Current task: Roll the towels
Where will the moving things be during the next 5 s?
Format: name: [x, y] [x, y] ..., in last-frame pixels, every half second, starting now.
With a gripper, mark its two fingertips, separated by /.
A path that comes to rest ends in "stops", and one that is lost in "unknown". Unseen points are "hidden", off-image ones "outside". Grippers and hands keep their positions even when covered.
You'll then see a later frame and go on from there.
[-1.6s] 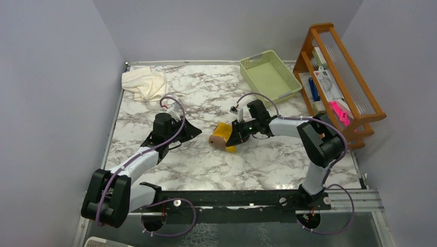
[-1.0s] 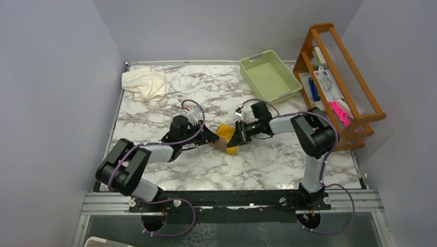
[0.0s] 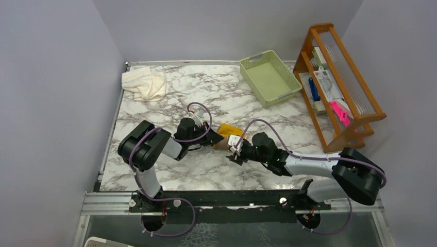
yellow and brown towel: [228, 136] [226, 140] [225, 143] [223, 147] [225, 147] [224, 145] [224, 143] [225, 142] stops
robot's left gripper: [223, 138]/[223, 138] [223, 137]/[223, 137] [219, 136]/[220, 136] [216, 124]/[216, 124] [215, 123]/[215, 122] [210, 128]/[212, 127] [223, 138]/[223, 138] [224, 135]/[224, 135] stops
robot's right gripper: [226, 155]/[229, 144] [226, 149]/[228, 141] [234, 138]/[234, 138] [228, 150]/[228, 149] [226, 144]/[226, 143] [227, 142]/[228, 142] [228, 142]/[228, 142] [229, 138]/[235, 135] [235, 129]/[247, 120] [221, 150]/[229, 132] [222, 146]/[228, 128]

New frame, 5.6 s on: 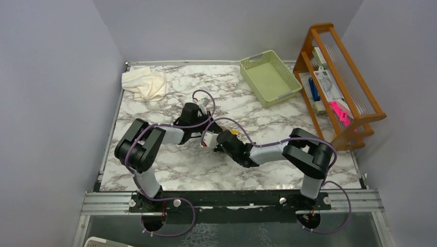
yellow and brown towel: [225, 136] [229, 130] [265, 77] [263, 62] [263, 65] stops
robot's left gripper: [221, 129]/[221, 129] [193, 105]/[196, 103] [185, 106]/[190, 103] [183, 108]/[188, 106] [184, 109]/[189, 106] [185, 109]/[190, 107] [185, 109]/[190, 107] [185, 110]/[190, 107] [175, 97]/[185, 93] [147, 89]/[164, 81] [138, 95]/[153, 87]
robot's right gripper: [224, 137]/[225, 134] [234, 130]/[236, 128] [264, 78]/[267, 79] [264, 62]/[265, 65] [264, 65]/[264, 68] [266, 66]/[266, 69] [264, 65]/[266, 74] [261, 64]/[264, 75] [263, 52]/[271, 67] [270, 56]/[285, 68] [259, 92]/[275, 98]

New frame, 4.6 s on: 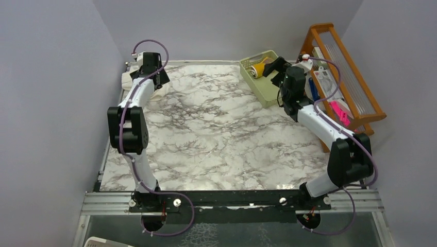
cream towel: [145, 83] [146, 82] [155, 79] [169, 76] [184, 79] [188, 123] stops
robot's left gripper: [144, 90]/[160, 81] [141, 94]/[154, 87] [151, 90]/[151, 90] [166, 65]/[167, 65] [172, 69]/[174, 69] [169, 115]/[178, 113] [170, 121]/[178, 118] [184, 119]/[186, 119] [175, 109]/[175, 108] [151, 108]/[151, 108] [170, 115]/[174, 113]
robot's right gripper: [267, 65]/[283, 74] [258, 99]/[275, 104] [257, 98]/[273, 102] [258, 95]/[275, 99] [258, 98]/[276, 101] [234, 120]/[252, 114] [208, 138]/[221, 127] [201, 145]/[209, 137] [232, 130]/[233, 130] [233, 123]/[234, 123] [200, 136]/[206, 130]

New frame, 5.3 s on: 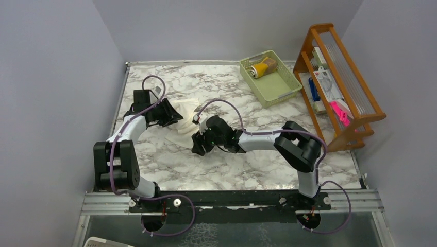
cream towel: [188, 123] [188, 123] [192, 121] [203, 123] [215, 125] [221, 126] [214, 125] [179, 123] [175, 126] stops
robot's left gripper: [178, 120]/[183, 117] [181, 127]/[187, 124] [170, 125]/[178, 120] [160, 127]/[168, 122] [196, 126]/[205, 125] [207, 127]/[216, 127] [201, 126]/[201, 126] [161, 103]/[161, 103] [154, 117]/[155, 117] [148, 118]/[148, 118] [163, 115]/[163, 115]
robot's right gripper: [193, 150]/[199, 143] [191, 151]/[197, 145] [208, 143]/[214, 138] [234, 137]/[241, 135] [236, 137]/[243, 135] [236, 138]/[243, 135] [237, 138]/[244, 136] [247, 136]/[254, 136] [254, 136]/[261, 137] [261, 136]/[266, 138] [255, 133]/[262, 134]

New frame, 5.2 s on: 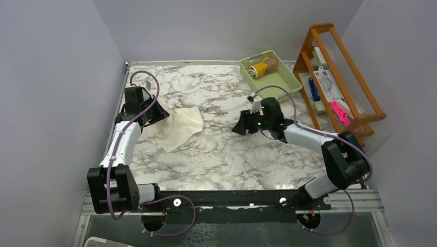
cream towel: [175, 126] [175, 126] [175, 126] [175, 108] [176, 98] [181, 102] [205, 121] [208, 121] stops
robot's left gripper: [168, 114]/[168, 114] [162, 110]/[163, 109] [160, 111]/[161, 111] [154, 100]/[154, 100] [131, 80]/[132, 80] [129, 85]/[130, 84] [166, 96]/[179, 86] [158, 102]/[174, 95] [154, 115]/[169, 107] [154, 115]/[169, 107] [170, 118]/[185, 111]
robot's right gripper: [233, 130]/[240, 127] [203, 142]/[208, 132] [198, 136]/[201, 125] [197, 121]/[197, 120] [229, 75]/[230, 74] [241, 93]/[241, 92] [270, 94]/[283, 100] [235, 116]/[249, 111] [239, 133]/[248, 125] [244, 130]/[248, 127] [243, 125]/[244, 125]

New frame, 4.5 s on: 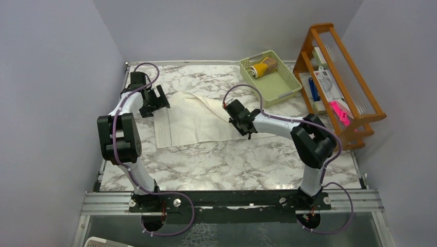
cream towel: [208, 121] [211, 121] [215, 121] [217, 121] [227, 129] [236, 136] [235, 138] [234, 139] [232, 134] [226, 129] [222, 127]
robot's left gripper: [154, 115]/[169, 107] [173, 118]/[188, 112] [188, 112]/[201, 108] [201, 124]/[213, 120] [217, 138]/[227, 133] [228, 159]/[237, 156] [190, 113]/[201, 108] [188, 125]/[189, 125] [185, 128]/[185, 128] [168, 116]/[168, 116] [148, 108]/[148, 108]
robot's right gripper: [245, 129]/[247, 127] [243, 124]/[243, 123] [252, 100]/[253, 100] [257, 96]/[258, 96] [265, 100]/[266, 100] [270, 95]/[271, 95] [273, 94]/[274, 94] [271, 96]/[272, 97] [272, 98]/[272, 99] [269, 99]/[269, 99] [255, 97]/[255, 97]

